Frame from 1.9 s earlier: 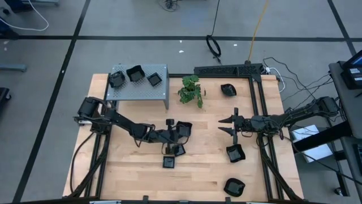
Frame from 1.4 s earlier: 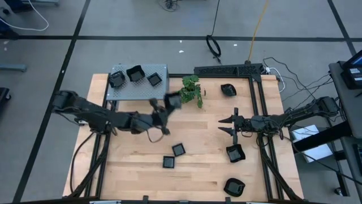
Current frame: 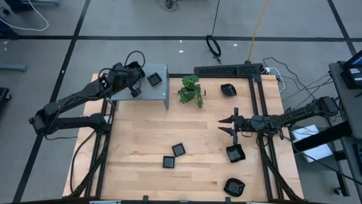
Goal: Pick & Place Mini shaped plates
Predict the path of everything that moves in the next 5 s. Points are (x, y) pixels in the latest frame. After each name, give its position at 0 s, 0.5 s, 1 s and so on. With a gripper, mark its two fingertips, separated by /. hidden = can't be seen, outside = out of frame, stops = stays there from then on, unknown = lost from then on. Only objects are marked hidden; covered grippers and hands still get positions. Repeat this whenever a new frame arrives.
robot's left gripper: (137, 75)/(138, 75) (137, 73)/(140, 77) (146, 77)/(150, 84) (162, 112)/(162, 119) (172, 139)/(170, 146) (174, 149)/(171, 153) (177, 147)/(173, 150) (177, 147)/(175, 149) (178, 149)/(176, 151) (180, 150)/(177, 152) (182, 150)/(180, 152)

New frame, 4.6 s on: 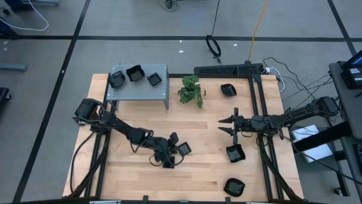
small black square dish: (184, 149) (184, 149) (186, 146) (183, 123) (162, 83) (155, 78) stops
robot's left gripper: (180, 150)/(177, 152) (183, 150)/(180, 152) (183, 149)/(182, 150) (184, 128)/(184, 128) (162, 83)/(162, 83) (157, 77)/(157, 78) (156, 79)/(156, 79) (155, 76)/(157, 79) (162, 81)/(165, 86) (169, 135)/(169, 141) (170, 158)/(170, 163)

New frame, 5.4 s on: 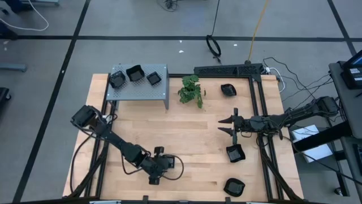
small black square dish: (169, 162) (171, 161) (173, 160) (176, 146) (172, 107) (154, 80) (154, 76) (154, 77) stops
robot's left gripper: (168, 166)/(167, 172) (169, 163)/(168, 167) (170, 165)/(170, 166) (175, 151)/(175, 151) (172, 112)/(172, 113) (154, 84)/(154, 84) (153, 79)/(153, 79) (154, 80)/(155, 80) (154, 80)/(155, 81) (154, 80)/(155, 81) (156, 78)/(158, 83)

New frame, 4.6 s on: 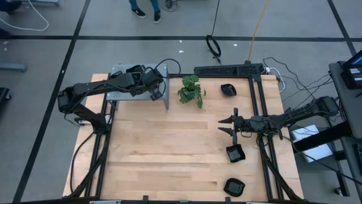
black flared square dish: (236, 153) (236, 153) (236, 153) (236, 153) (236, 153) (236, 153) (236, 153) (236, 153) (227, 152) (212, 150) (198, 148)
robot's left gripper: (154, 79)/(155, 81) (156, 79)/(158, 84) (165, 105)/(166, 108) (164, 124)/(165, 128) (165, 137)/(165, 141) stops
robot's right gripper: (218, 127)/(219, 122) (218, 127)/(219, 122) (218, 127)/(219, 122) (218, 127)/(219, 122) (219, 124)/(219, 119) (218, 126)/(218, 121) (229, 144)/(228, 139) (230, 149)/(229, 144) (231, 150)/(229, 145) (227, 151)/(227, 151) (198, 144)/(198, 144)

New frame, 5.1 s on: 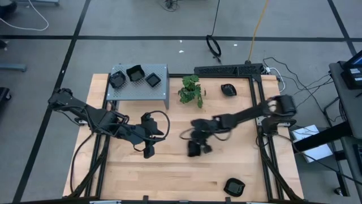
black flared square dish: (195, 148) (184, 142) (174, 136) (166, 131) stops
black leaf-shaped dish: (228, 90) (228, 90) (228, 90) (228, 90) hidden hidden hidden hidden hidden hidden (188, 135)
robot's right gripper: (189, 142)/(189, 142) (167, 127)/(167, 127) (164, 125)/(164, 122) (180, 123)/(179, 118) (212, 112)/(214, 106) (220, 92)/(225, 89) (219, 91)/(224, 87) (220, 89)/(224, 86) (222, 88)/(222, 88) (211, 107)/(211, 107) (188, 135)/(188, 135)

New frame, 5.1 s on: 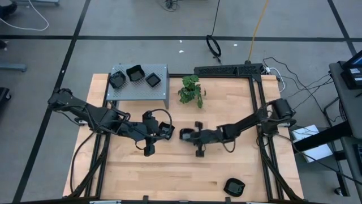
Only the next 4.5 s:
black leaf-shaped dish: (188, 135) (180, 139) (173, 142) stops
black rounded square dish: (234, 187) (234, 187) (234, 187) (234, 187) (234, 187) (231, 184) (224, 178) (216, 171) (195, 139) (181, 130)
robot's right gripper: (184, 140)/(184, 140) (170, 150)/(170, 149) (181, 151)/(179, 146) (217, 169)/(215, 164) (230, 180)/(227, 174) (229, 187)/(226, 182) (226, 185)/(226, 185) (213, 173)/(213, 172) (191, 129)/(191, 129) (178, 121)/(178, 121)

